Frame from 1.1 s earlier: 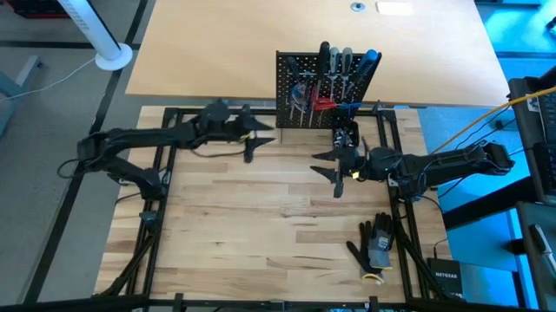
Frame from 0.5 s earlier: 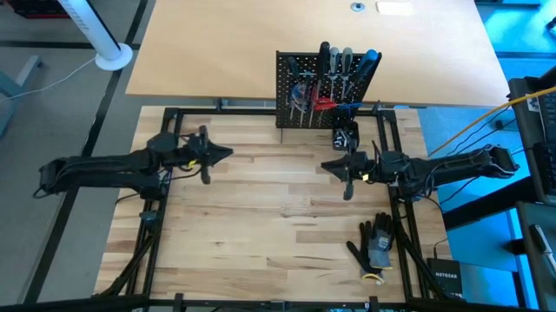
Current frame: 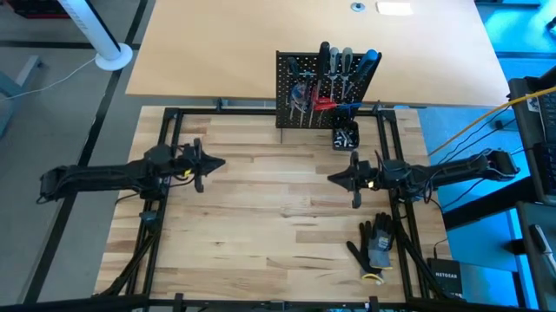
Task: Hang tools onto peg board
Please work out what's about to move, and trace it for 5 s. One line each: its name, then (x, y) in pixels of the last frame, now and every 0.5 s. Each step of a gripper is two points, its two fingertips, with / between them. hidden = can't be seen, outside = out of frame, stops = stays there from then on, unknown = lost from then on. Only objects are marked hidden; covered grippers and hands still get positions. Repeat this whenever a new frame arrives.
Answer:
robot's left gripper: (226, 162)/(226, 162) (221, 160)/(221, 160) (215, 159)/(215, 159) (214, 158)/(214, 158) (212, 154)/(212, 154) stops
robot's right gripper: (327, 178)/(327, 178) (335, 170)/(335, 170) (338, 175)/(338, 175) (343, 178)/(343, 178) stops

